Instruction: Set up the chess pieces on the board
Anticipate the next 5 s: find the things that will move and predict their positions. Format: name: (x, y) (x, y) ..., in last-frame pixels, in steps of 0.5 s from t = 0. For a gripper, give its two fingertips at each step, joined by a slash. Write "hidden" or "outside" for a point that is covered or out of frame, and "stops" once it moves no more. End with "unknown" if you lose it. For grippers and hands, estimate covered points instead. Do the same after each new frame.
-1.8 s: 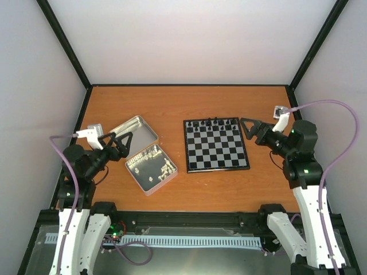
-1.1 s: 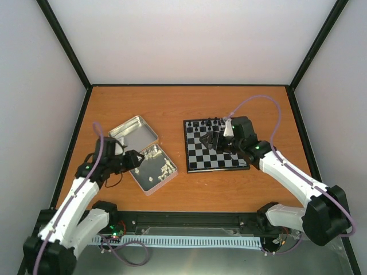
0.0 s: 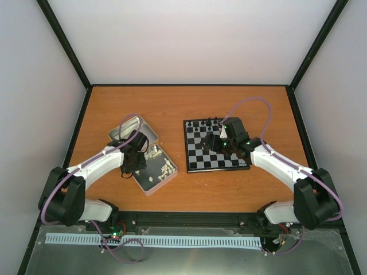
white chess rook: hidden hidden hidden (189, 139) hidden hidden hidden hidden (193, 164) stops
left gripper: (135, 171)/(139, 171) (139, 165)/(142, 165) (149, 150)/(151, 152) (180, 139)/(181, 142) (194, 155)/(196, 157) (194, 162)/(197, 163) (193, 164)/(196, 165) (191, 163)/(196, 164) (191, 163)/(196, 164) (179, 156)/(184, 157) (158, 155)/(163, 155)
right gripper: (201, 142)/(202, 145) (205, 139)/(206, 142) (215, 136)/(215, 139) (223, 138)/(223, 141) (229, 142)/(228, 146) (231, 143)/(230, 147) (232, 144)/(231, 147) (232, 144)/(231, 147) (232, 144)/(231, 147) (232, 145)/(231, 148) (229, 146)/(228, 150)

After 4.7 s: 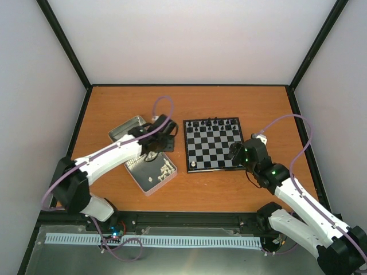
white chess pawn: (146, 157) hidden hidden hidden hidden hidden hidden hidden hidden (192, 159) (192, 159)
left gripper: (169, 150)/(173, 151) (149, 159)/(154, 159) (146, 159)/(150, 158) (147, 157)/(150, 158) (157, 154)/(159, 154) (184, 152)/(187, 153) (191, 159)/(193, 159) (189, 157)/(192, 158) (182, 153)/(185, 154) (175, 149)/(179, 150) (165, 150)/(170, 151)

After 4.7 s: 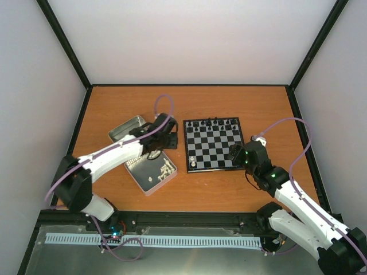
left gripper: (171, 147)/(176, 148) (159, 154)/(164, 153) (149, 158)/(154, 158) (151, 156)/(154, 156) (152, 156)/(155, 156) (172, 155)/(174, 156) (217, 162)/(219, 162) (238, 162)/(241, 162) (240, 163)/(243, 163) stops
right gripper: (230, 147)/(229, 150) (228, 148)/(227, 151) (227, 148)/(226, 152) (228, 148)/(227, 151) (229, 147)/(228, 151) (233, 144)/(231, 148) (272, 136)/(271, 138) (295, 142)/(293, 143) (297, 144)/(296, 145) stops

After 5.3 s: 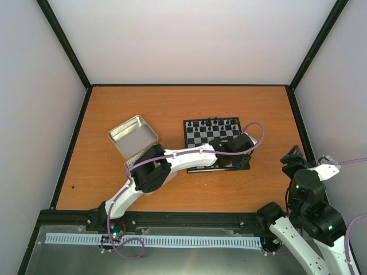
left gripper: (240, 163)/(245, 163) (201, 152)/(206, 152) (164, 155)/(169, 155) (154, 158)/(159, 158) (155, 155)/(160, 155) (156, 154)/(160, 153) (155, 152)/(158, 152) (170, 156)/(172, 156) (185, 160)/(187, 160) (200, 164)/(202, 164) (200, 163)/(202, 163)
right gripper: (297, 145)/(295, 146) (287, 142)/(285, 143) (274, 139)/(273, 141) (270, 138)/(268, 140) (269, 138)/(267, 139) (269, 137)/(267, 139) (268, 137)/(266, 139) stops

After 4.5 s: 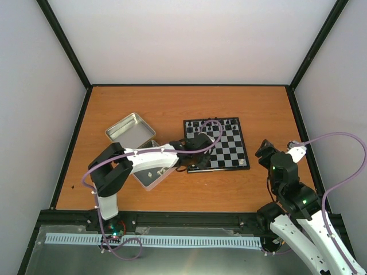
tall white chess piece: hidden hidden hidden hidden hidden hidden hidden hidden (165, 142) (174, 144) (187, 148)
left gripper: (201, 164)/(204, 164) (199, 163)/(202, 163) (198, 161)/(202, 162) (183, 157)/(188, 158) (161, 152)/(166, 152) (153, 153)/(158, 153) (152, 152)/(156, 152) (157, 148)/(160, 149) (162, 144)/(164, 147) (173, 145)/(174, 148) (186, 148)/(187, 151)
right gripper: (266, 139)/(264, 141) (266, 139)/(264, 141) (266, 139)/(264, 141) (265, 139)/(263, 141) (262, 140)/(261, 141) (261, 139)/(260, 141) (254, 139)/(253, 141) (242, 139)/(241, 141) (230, 139)/(229, 142) (215, 140)/(215, 144) (199, 143)/(201, 146)

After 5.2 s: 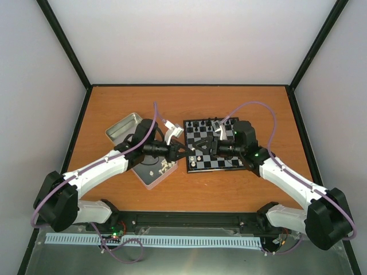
tall white chess piece: (193, 149) (194, 147) (195, 156) (182, 162) (181, 161) hidden hidden hidden hidden hidden (175, 137)
left gripper: (191, 149)/(193, 152) (192, 147)/(193, 150) (194, 144)/(195, 148) (190, 138)/(191, 142) (176, 149)/(180, 150) (163, 149)/(167, 149) (152, 146)/(156, 144) (150, 146)/(154, 144) (151, 149)/(155, 148) (165, 146)/(167, 147) (173, 142)/(175, 144)
right gripper: (193, 144)/(194, 147) (197, 141)/(198, 145) (201, 137)/(201, 140) (205, 141)/(206, 144) (198, 145)/(199, 149) (180, 154)/(182, 159) (176, 159)/(180, 163) (177, 160)/(180, 163) (175, 158)/(178, 161) (174, 141)/(176, 145) (172, 131)/(174, 135)

